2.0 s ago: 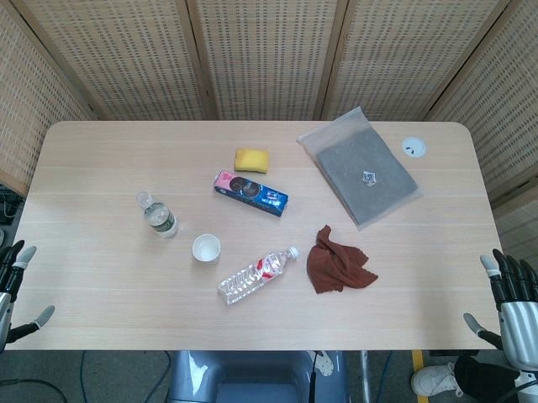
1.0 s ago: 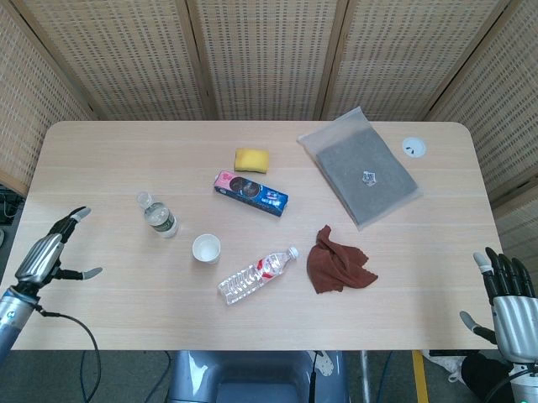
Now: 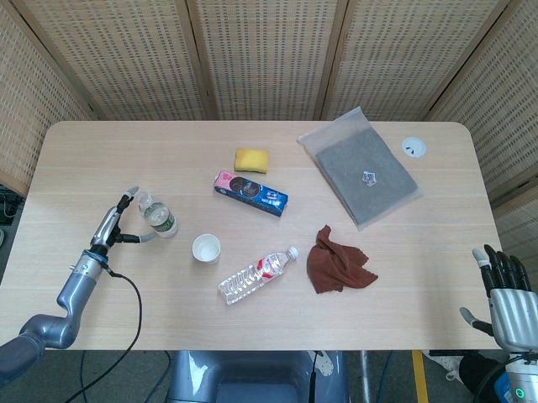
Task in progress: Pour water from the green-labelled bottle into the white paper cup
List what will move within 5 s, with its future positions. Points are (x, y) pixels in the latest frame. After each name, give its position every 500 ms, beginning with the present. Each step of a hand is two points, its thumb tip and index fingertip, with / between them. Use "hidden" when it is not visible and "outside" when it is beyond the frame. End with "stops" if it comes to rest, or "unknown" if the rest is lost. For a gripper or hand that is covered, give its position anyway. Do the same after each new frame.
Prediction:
green-labelled water bottle: (159, 217) (159, 217) (159, 217) (153, 212) (138, 205) (122, 216) (131, 226) (143, 230) (152, 232) (151, 227) (151, 227)
left robot hand: (156, 233)/(137, 188) (168, 233)/(151, 187) (172, 230)/(159, 186) (166, 222)/(162, 199) (150, 217)/(151, 196) (134, 230)/(135, 203) (139, 240)/(144, 212) (146, 240)/(154, 217) (155, 240)/(163, 220) stops
right robot hand: (461, 309)/(475, 250) (462, 308)/(475, 249) (464, 306)/(477, 248) (463, 306)/(477, 248) (461, 308)/(475, 249) (461, 309)/(475, 251) (463, 310)/(477, 251) (465, 310)/(481, 251) (468, 309)/(485, 250) stops

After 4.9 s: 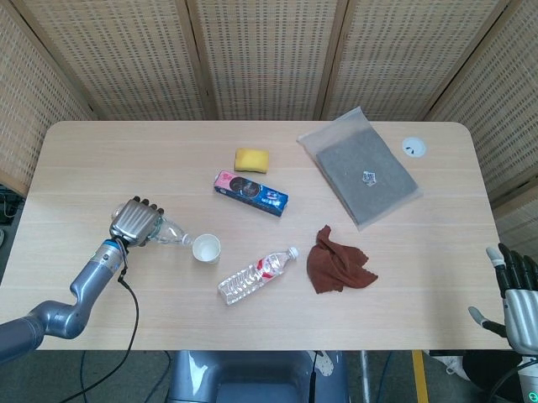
green-labelled water bottle: (150, 227) (151, 227) (152, 227) (153, 225) (152, 218) (154, 210) (158, 215) (160, 221) (161, 225) stops
left robot hand: (153, 238)/(163, 217) (154, 238)/(164, 217) (154, 238)/(165, 217) (156, 237)/(163, 214) (158, 233)/(159, 206) (167, 223)/(160, 197) (172, 228)/(170, 205) (173, 233)/(170, 203) (174, 239)/(166, 199) (167, 244)/(151, 195) (136, 246)/(118, 194)

